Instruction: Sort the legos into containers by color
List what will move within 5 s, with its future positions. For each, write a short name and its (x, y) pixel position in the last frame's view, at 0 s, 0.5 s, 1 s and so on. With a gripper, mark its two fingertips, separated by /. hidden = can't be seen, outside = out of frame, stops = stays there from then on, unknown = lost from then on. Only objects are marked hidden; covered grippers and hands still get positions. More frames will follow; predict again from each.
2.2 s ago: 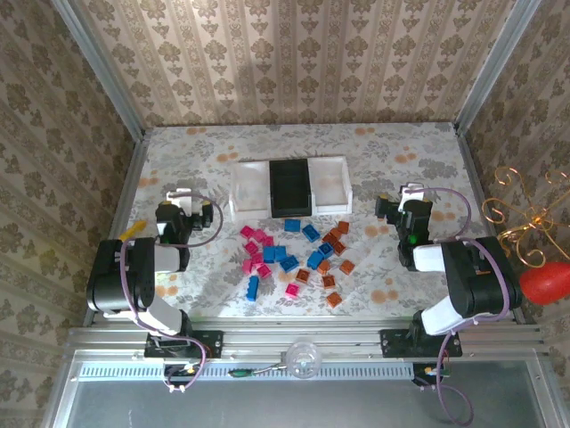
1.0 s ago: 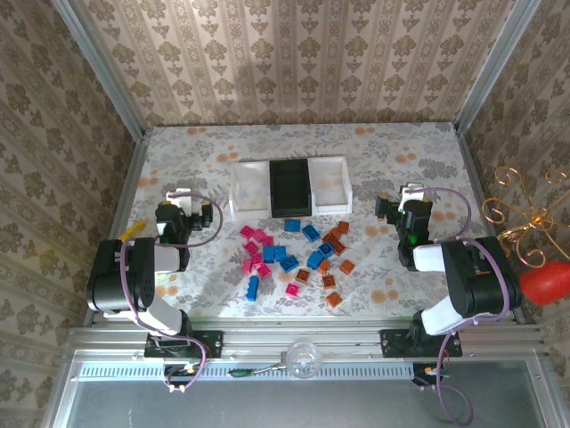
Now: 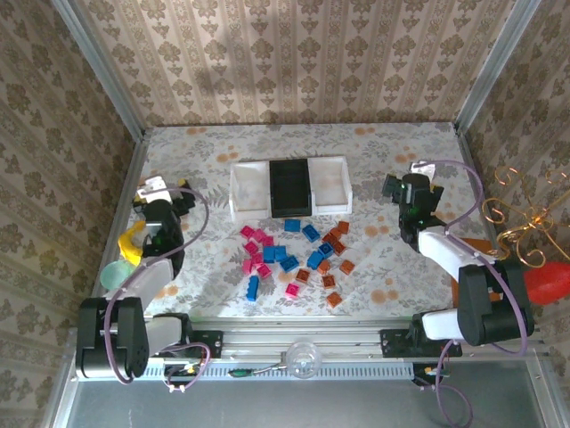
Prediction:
orange square lego: (334, 300) (334, 300) (334, 300) (334, 300) hidden hidden hidden hidden hidden (323, 183) (323, 183)
robot's left gripper: (145, 193)/(178, 182) (141, 211)/(156, 187) (169, 192)/(184, 174) (206, 211)/(230, 204) (212, 225)/(237, 218) (218, 229)/(243, 224) (219, 228)/(245, 224) (217, 240)/(245, 237) (230, 265)/(253, 265) (239, 286)/(257, 291) (249, 284)/(256, 286)
robot's right gripper: (397, 177)/(430, 185) (398, 181)/(425, 199) (338, 216)/(364, 219) (329, 289)/(354, 280) (329, 307)/(348, 297) (336, 303)/(346, 297) (327, 260)/(335, 257) (321, 182)/(330, 183) (317, 180)/(338, 182) (327, 205)/(348, 207) (331, 205)/(352, 208)

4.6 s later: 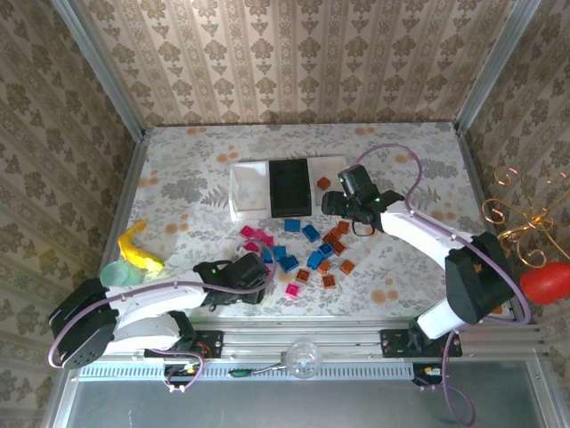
robot's left gripper: (241, 285)/(258, 289) (248, 283)/(255, 285) (242, 210)/(248, 210) (249, 181)/(260, 179) (250, 171)/(278, 168) (237, 215)/(265, 217) (224, 232)/(253, 233) (221, 233)/(250, 233) (220, 233)/(249, 232) (219, 234)/(248, 233) (216, 242)/(244, 240)
robot's right gripper: (328, 204)/(349, 207) (331, 205)/(353, 208) (333, 215)/(354, 218) (336, 230)/(358, 233) (341, 238)/(363, 241) (324, 237)/(345, 238) (317, 246)/(334, 242) (317, 246)/(333, 241) (320, 246)/(331, 243) (319, 236)/(329, 233) (257, 186)/(267, 183)

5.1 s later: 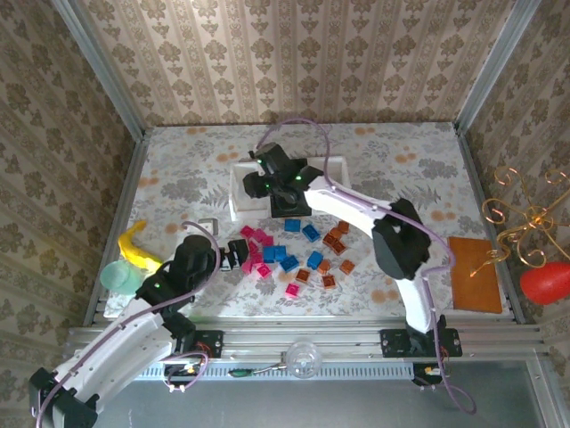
pink square lego: (248, 266) hidden hidden hidden hidden hidden (292, 187) (289, 184) stops
robot's left gripper: (216, 244)/(242, 242) (224, 258)/(246, 257) (237, 269)/(254, 270) (240, 268)/(253, 269) (243, 259)/(250, 260) (283, 189)/(290, 190) (287, 178)/(302, 179) (283, 177)/(311, 181) (251, 220)/(280, 224) (240, 233)/(269, 236) (241, 242)/(270, 246)
robot's right gripper: (249, 184)/(259, 181) (235, 179)/(253, 177) (258, 189)/(277, 186) (269, 201)/(288, 197) (283, 210)/(302, 207) (320, 227)/(340, 225) (331, 241)/(351, 240) (338, 255)/(359, 257) (341, 261)/(360, 263) (346, 263)/(358, 265) (332, 213)/(344, 215)

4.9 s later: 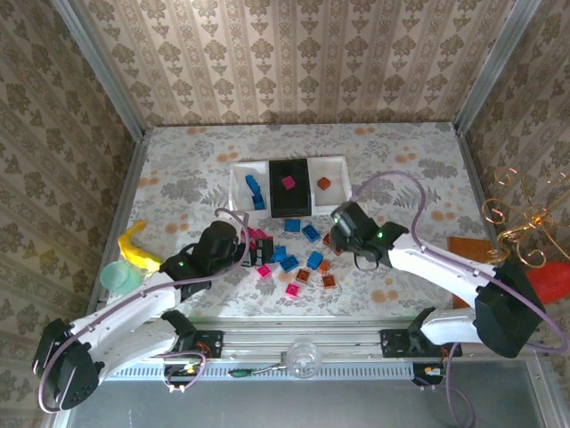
pink square lego: (264, 271) (264, 271) (264, 271) hidden hidden hidden hidden hidden (301, 198) stops
robot's left gripper: (240, 239)/(269, 243) (235, 250)/(264, 253) (237, 257)/(259, 257) (249, 268)/(270, 272) (254, 265)/(271, 269) (254, 269)/(268, 273) (253, 267)/(263, 270) (282, 197)/(292, 199) (285, 182)/(304, 185) (257, 229)/(279, 233) (246, 268)/(262, 269)
robot's right gripper: (337, 236)/(349, 237) (327, 180)/(340, 182) (316, 186)/(336, 189) (319, 203)/(339, 205) (320, 202)/(340, 205) (320, 203)/(340, 205) (322, 202)/(342, 204) (329, 205)/(349, 209) (333, 215)/(354, 218) (331, 218)/(351, 220) (329, 221)/(349, 223)

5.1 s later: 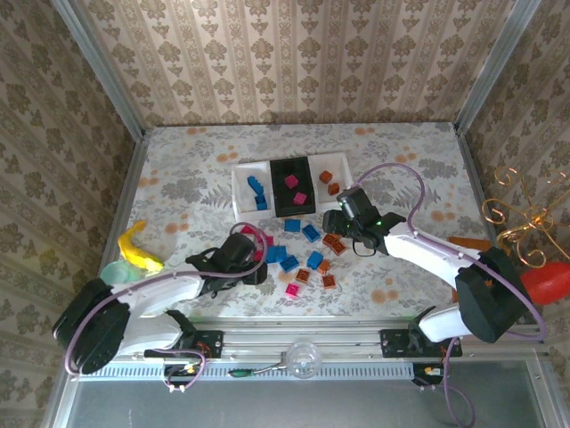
pink square lego: (258, 257) hidden hidden hidden hidden hidden (284, 191) stops
robot's left gripper: (246, 268)/(262, 270) (250, 258)/(264, 259) (243, 256)/(260, 257) (246, 252)/(258, 254) (246, 249)/(257, 251) (283, 184)/(294, 185) (280, 177)/(298, 178) (256, 212)/(284, 215) (237, 238)/(264, 239) (236, 244)/(264, 245) (239, 249)/(266, 251)
robot's right gripper: (329, 221)/(349, 223) (329, 220)/(350, 222) (329, 220)/(350, 222) (329, 220)/(350, 222) (329, 220)/(350, 222) (330, 222)/(351, 224) (332, 225)/(353, 227) (323, 260)/(344, 258) (322, 286)/(340, 280) (323, 280)/(332, 276) (332, 194)/(341, 195)

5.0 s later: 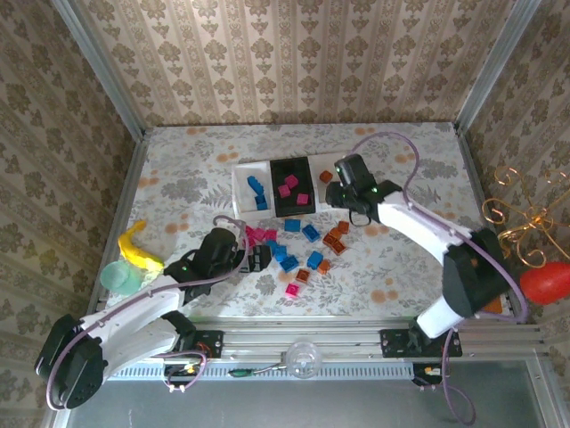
pink square lego: (292, 290) (292, 290) (292, 290) hidden hidden hidden (295, 187) (296, 190) (299, 185) stops
robot's left gripper: (239, 249)/(266, 250) (241, 252)/(268, 255) (269, 275)/(293, 286) (284, 280)/(300, 291) (285, 285)/(293, 291) (267, 220)/(276, 222) (285, 176)/(295, 177) (281, 169)/(302, 170) (268, 201)/(296, 209) (227, 231)/(258, 236) (212, 242)/(244, 244)
robot's right gripper: (332, 195)/(341, 195) (323, 180)/(342, 183) (320, 193)/(342, 195) (324, 194)/(345, 197) (325, 197)/(346, 199) (330, 206)/(352, 209) (327, 221)/(349, 223) (323, 243)/(345, 244) (310, 259)/(332, 253) (285, 258)/(305, 247) (272, 258)/(290, 247)

